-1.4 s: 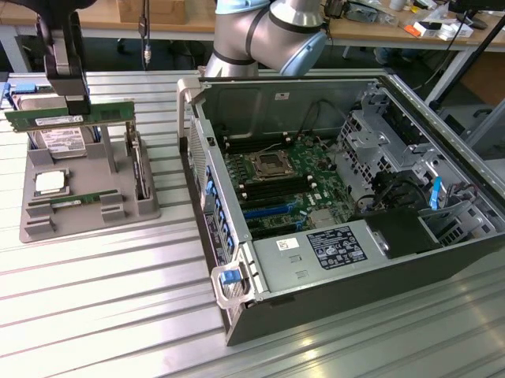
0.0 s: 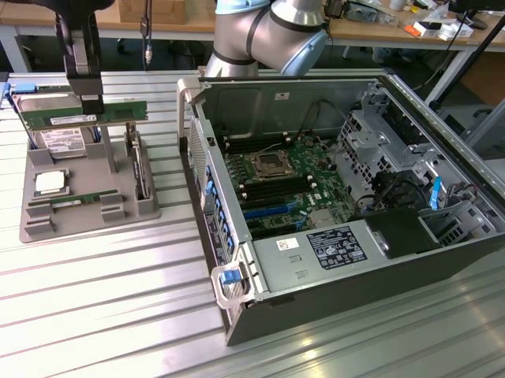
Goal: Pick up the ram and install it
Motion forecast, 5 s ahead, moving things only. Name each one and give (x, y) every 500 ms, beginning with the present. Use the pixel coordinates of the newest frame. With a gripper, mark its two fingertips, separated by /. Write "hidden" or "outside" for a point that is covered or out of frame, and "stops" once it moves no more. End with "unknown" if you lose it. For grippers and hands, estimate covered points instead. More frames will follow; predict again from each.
green RAM stick: (85, 116) (92, 116) (98, 115) (105, 115) (111, 115) (116, 114) (121, 114) (129, 114) (137, 113) (145, 113) (152, 113)
gripper: (94, 109)/(95, 110) (101, 109)/(101, 110) (107, 109)/(107, 110) (112, 108)/(112, 110) (119, 108)/(119, 109) (125, 108)/(125, 109) (132, 107)/(132, 108) (137, 107)/(138, 108) (144, 107)/(145, 108) (151, 106)/(152, 107) (159, 106)/(160, 107)

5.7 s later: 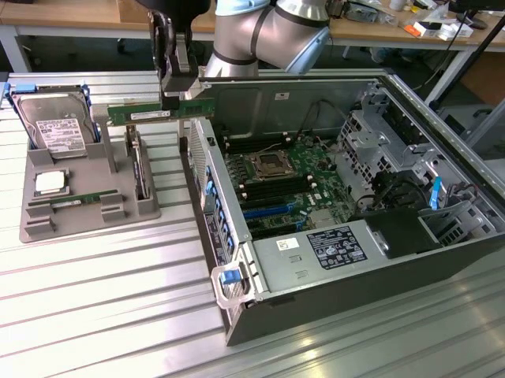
green RAM stick: (162, 112) (170, 111) (178, 111) (183, 111) (189, 110) (195, 110) (205, 109) (212, 109) (219, 109) (226, 108) (233, 108)
gripper: (171, 105)/(171, 106) (180, 105)/(180, 106) (185, 105)/(185, 106) (191, 104)/(192, 105) (196, 104)/(196, 105) (203, 104)/(203, 105) (211, 103)/(212, 104) (217, 103)/(218, 104) (226, 103)/(227, 104) (233, 102)/(233, 103) (240, 102)/(241, 103)

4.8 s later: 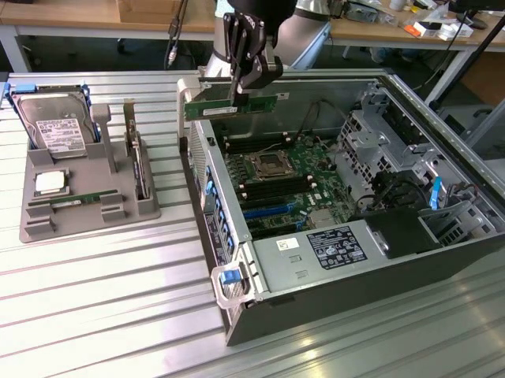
green RAM stick: (230, 108) (237, 108) (244, 108) (252, 107) (261, 107) (269, 106) (276, 106) (282, 106) (289, 106) (295, 106) (301, 106)
gripper: (238, 102)/(238, 103) (246, 102)/(247, 103) (253, 101)/(254, 102) (262, 101)/(262, 102) (271, 101)/(272, 102) (276, 100)/(277, 101) (284, 100)/(285, 101) (292, 100)/(292, 101) (298, 100)/(299, 101) (305, 99)/(305, 100) (310, 99)/(310, 100)

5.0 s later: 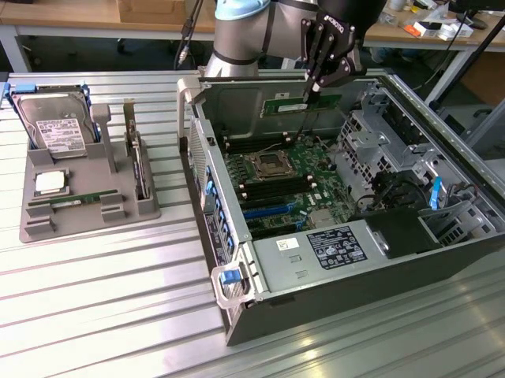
green RAM stick: (301, 106) (307, 105) (313, 105) (319, 105) (318, 105) (318, 106) (317, 108) (316, 109) (316, 111) stops
gripper: (310, 99)/(310, 100) (316, 99)/(316, 100) (322, 99)/(323, 99) (326, 98)/(326, 99) (326, 99)/(326, 100) (325, 100)/(326, 101) (324, 101)/(325, 102) (324, 103)/(324, 104) (323, 105)/(323, 106) (322, 107)/(323, 108) (321, 109)/(322, 110)

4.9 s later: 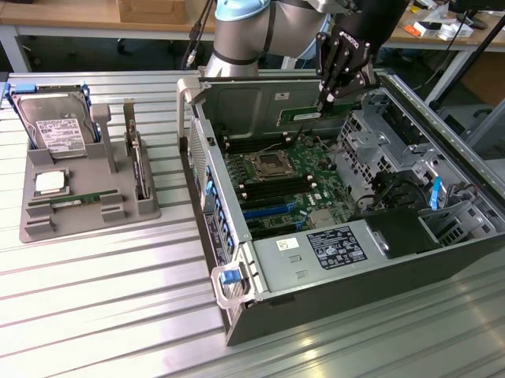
green RAM stick: (314, 114) (313, 116) (313, 118) (312, 119) (312, 120) (312, 121) (311, 122) (311, 124) (310, 125) stops
gripper: (321, 109)/(322, 109) (320, 111)/(321, 112) (320, 112)/(320, 113) (319, 114)/(320, 114) (319, 114)/(320, 115) (318, 116)/(319, 117) (318, 117)/(318, 118) (317, 119)/(318, 120) (316, 120)/(317, 121) stops

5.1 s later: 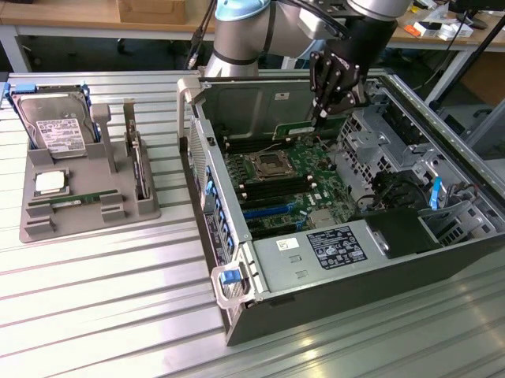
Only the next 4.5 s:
green RAM stick: (309, 128) (308, 130) (307, 132) (307, 133) (306, 134) (306, 135) (305, 137) stops
gripper: (315, 123)/(316, 124) (315, 124)/(315, 125) (314, 126)/(315, 127) (314, 127)/(314, 128) (313, 128)/(314, 129) (312, 130)/(313, 131) (312, 131)/(313, 132) (311, 132)/(312, 133) stops

